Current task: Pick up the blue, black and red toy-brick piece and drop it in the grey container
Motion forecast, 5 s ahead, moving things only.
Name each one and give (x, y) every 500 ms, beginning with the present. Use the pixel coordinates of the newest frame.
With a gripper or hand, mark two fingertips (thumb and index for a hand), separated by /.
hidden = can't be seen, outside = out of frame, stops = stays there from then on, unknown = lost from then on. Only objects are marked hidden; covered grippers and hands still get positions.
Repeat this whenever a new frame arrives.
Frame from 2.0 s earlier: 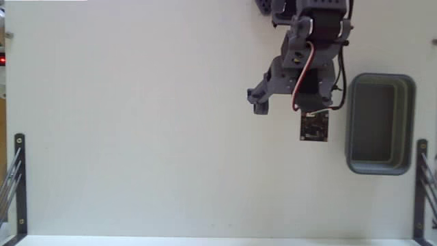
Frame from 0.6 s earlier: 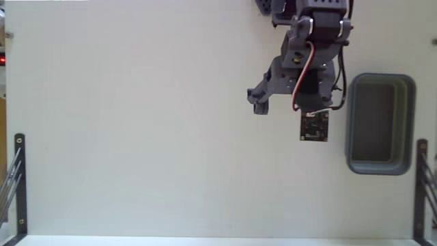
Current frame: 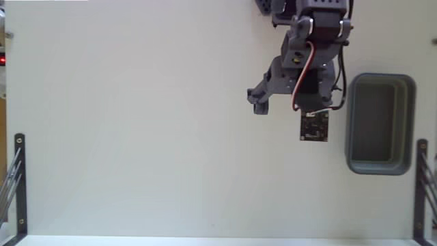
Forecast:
blue, black and red toy-brick piece: hidden hidden (193, 27) (173, 129) stops
human hand: outside outside (201, 20)/(172, 36) (185, 125)/(156, 140) (204, 16)/(184, 31) outside outside outside outside outside outside

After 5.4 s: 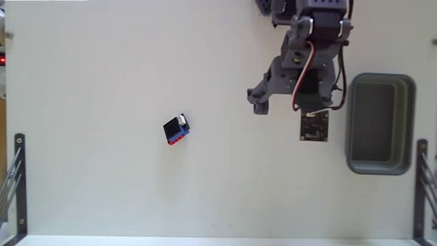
gripper: (295, 102)/(296, 47) (295, 102)/(296, 47) (295, 102)/(296, 47) (295, 102)/(296, 47) (295, 102)/(296, 47) (295, 102)/(296, 47) (295, 102)/(296, 47) (295, 102)/(296, 47) (280, 101)/(288, 47) (254, 94)/(276, 44) (230, 81)/(264, 39)

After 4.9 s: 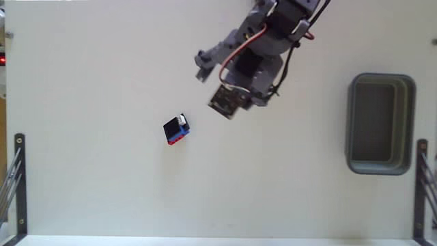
gripper: (235, 84)/(266, 41) (223, 76)/(260, 37) (223, 76)/(260, 37) (226, 78)/(262, 38) (226, 78)/(262, 38) (221, 84)/(257, 43) (212, 96)/(249, 55) (202, 108)/(239, 67) (193, 120)/(230, 79) (185, 131)/(222, 89) (184, 133)/(221, 91)

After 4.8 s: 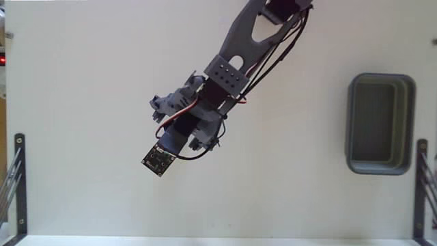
gripper: (184, 133)/(221, 91) (182, 135)/(219, 94) (183, 134)/(219, 94) (183, 133)/(218, 94) (184, 133)/(219, 93) (184, 133)/(218, 95) (184, 133)/(216, 97) (184, 133)/(214, 99) (184, 133)/(212, 101) (183, 133)/(210, 103) (183, 134)/(209, 105)

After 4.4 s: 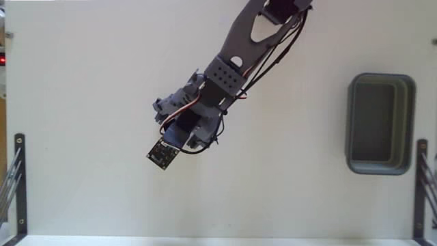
gripper: (183, 133)/(211, 102) (183, 134)/(209, 105) (183, 134)/(207, 107) (183, 134)/(205, 110) (183, 134)/(203, 112) (183, 134)/(201, 114) (183, 135)/(199, 116) (182, 135)/(197, 118) stops

